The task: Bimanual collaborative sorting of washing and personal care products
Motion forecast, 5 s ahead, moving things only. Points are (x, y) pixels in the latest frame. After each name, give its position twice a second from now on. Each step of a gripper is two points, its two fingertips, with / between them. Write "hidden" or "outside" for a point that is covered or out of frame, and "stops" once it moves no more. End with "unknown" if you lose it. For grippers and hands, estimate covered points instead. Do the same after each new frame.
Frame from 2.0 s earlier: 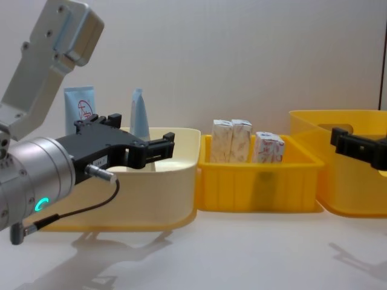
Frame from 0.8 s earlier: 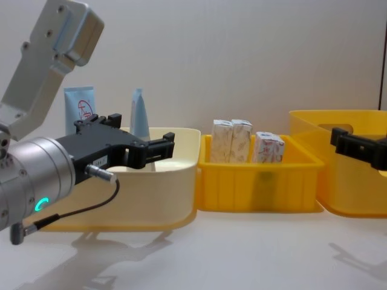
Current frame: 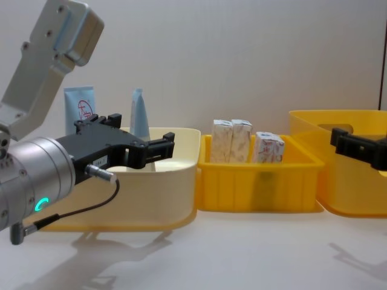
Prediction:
red-patterned tissue pack: (267, 164) (267, 164) (267, 164) (267, 164) (267, 164) (267, 164) (267, 164) (267, 164) (267, 163) (278, 139) (296, 100)
right gripper: (336, 135)/(386, 133) (319, 138)/(375, 134) (285, 148)/(338, 143) (264, 147)/(316, 142) (259, 136)/(312, 132) (249, 137)/(301, 133) (240, 142)/(290, 138) (243, 143)/(291, 139) (246, 144)/(287, 140) (261, 120)/(296, 117) (283, 80)/(315, 78)

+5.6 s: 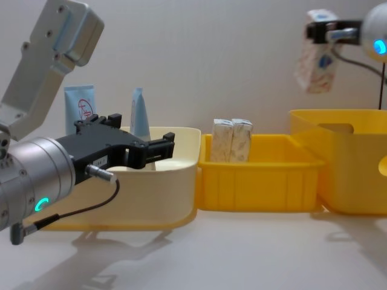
red-patterned tissue pack: (318, 52) (382, 47) (383, 54) hidden hidden hidden hidden hidden hidden hidden hidden
left gripper: (115, 119)/(169, 138) (115, 119)/(169, 138) (115, 119)/(169, 138) (115, 119)/(169, 138) (115, 119)/(169, 138) (116, 118)/(170, 138) (118, 114)/(170, 132) (120, 111)/(170, 127) (121, 110)/(168, 127) (121, 111)/(166, 127) (124, 112)/(163, 126)
right gripper: (310, 31)/(337, 31) (381, 27)/(386, 28) (383, 34)/(386, 35) (377, 35)/(386, 35) (371, 35)/(386, 36) (366, 36)/(386, 36) stops

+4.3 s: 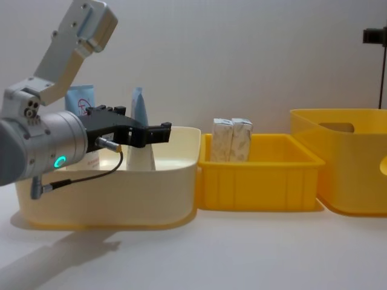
blue and white tube: (141, 147) (141, 147) (140, 146) (140, 146) (139, 146) (139, 143) (140, 119) (148, 55) (154, 6) (165, 3) (175, 3)
left gripper: (121, 111)/(167, 127) (121, 111)/(166, 127) (128, 114)/(158, 125) (135, 116)/(152, 122) (138, 117)/(150, 121) (139, 114)/(150, 118) (142, 87)/(153, 92) (148, 36)/(158, 40) outside outside outside
right gripper: (366, 36)/(386, 36) (366, 36)/(386, 36) (366, 36)/(386, 36) (366, 36)/(386, 36) (366, 36)/(386, 36) (366, 36)/(386, 36) (366, 36)/(386, 36) (360, 34)/(386, 32) (340, 24)/(386, 12) (309, 22)/(357, 5) (294, 31)/(340, 13)

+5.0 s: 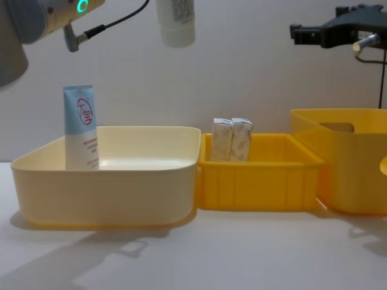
blue and white tube: (175, 3) (179, 3) (185, 3) (185, 4) (183, 5) (182, 5) stops
right gripper: (294, 31)/(340, 13) (256, 48)/(298, 26) (206, 64)/(241, 40) (183, 70)/(217, 45) (181, 71)/(215, 44) (178, 69)/(212, 41) (173, 65)/(207, 38) (169, 62)/(203, 36) (168, 59)/(195, 39) (169, 58)/(191, 42) (169, 58)/(191, 42)

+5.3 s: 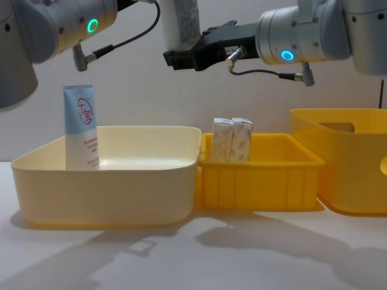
blue and white tube: (179, 6) (186, 5) (247, 4) (307, 4) (368, 3) (364, 51) (360, 99) (364, 144) (385, 166) (385, 169) (385, 169)
right gripper: (168, 58)/(190, 42) (175, 55)/(197, 39) (233, 50)/(257, 36) (290, 45)/(318, 33) (348, 40)/(378, 30) (350, 55)/(381, 45) (353, 69)/(384, 61) (354, 81)/(386, 74) stops

